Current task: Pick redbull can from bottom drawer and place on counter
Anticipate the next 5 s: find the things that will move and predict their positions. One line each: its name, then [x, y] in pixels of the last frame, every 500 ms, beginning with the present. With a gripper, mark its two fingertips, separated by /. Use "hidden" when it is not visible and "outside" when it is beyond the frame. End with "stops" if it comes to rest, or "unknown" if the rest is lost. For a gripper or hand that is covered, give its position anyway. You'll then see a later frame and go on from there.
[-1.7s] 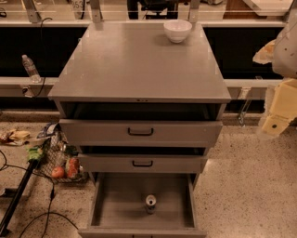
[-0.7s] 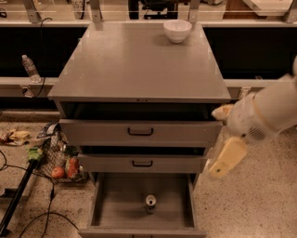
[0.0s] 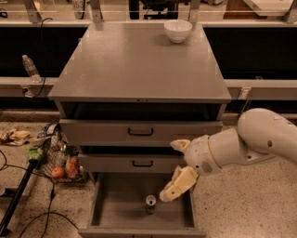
robot gripper with yellow fingers: [162, 198]/[171, 144] [164, 200]/[175, 148] [166, 204]/[180, 156] [168, 210]/[186, 166] [171, 215]/[191, 177] [169, 215]/[189, 179] [167, 215]/[187, 181] [164, 216]/[184, 183] [160, 217]/[177, 184] [156, 219]/[171, 185] [152, 219]/[166, 185]

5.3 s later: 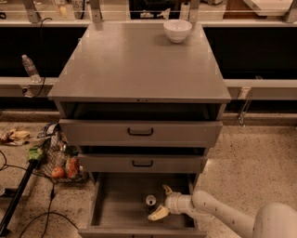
silver and blue Red Bull can: [151, 205] [151, 205] [150, 205] [167, 209] [183, 214] [197, 205] [207, 185] [210, 181] [216, 171] [217, 150] [214, 134]
robot gripper with yellow fingers: [149, 218]/[164, 186] [146, 213]/[157, 190] [145, 207]/[149, 195] [161, 210]/[167, 199] [177, 214]/[184, 203] [190, 203]/[199, 193] [201, 184]/[211, 173] [202, 180]/[213, 169] [207, 170]/[218, 157] [206, 149]/[218, 133] [202, 134]/[216, 116]

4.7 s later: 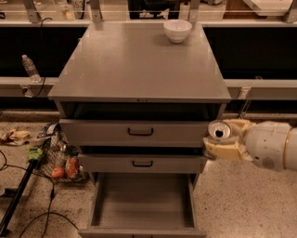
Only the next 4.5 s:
silver and blue Red Bull can: [216, 140] [214, 132] [210, 108] [203, 75] [187, 46] [167, 40] [157, 43] [153, 49] [153, 52] [153, 53]
robot gripper with yellow fingers: [204, 140]/[217, 123] [202, 132]/[215, 113] [199, 108]/[212, 89] [192, 75]/[206, 54] [176, 45]/[189, 24] [157, 37]/[168, 20] [148, 39]/[158, 24] [144, 45]/[154, 31] [143, 50]/[155, 35] [142, 55]/[156, 38]

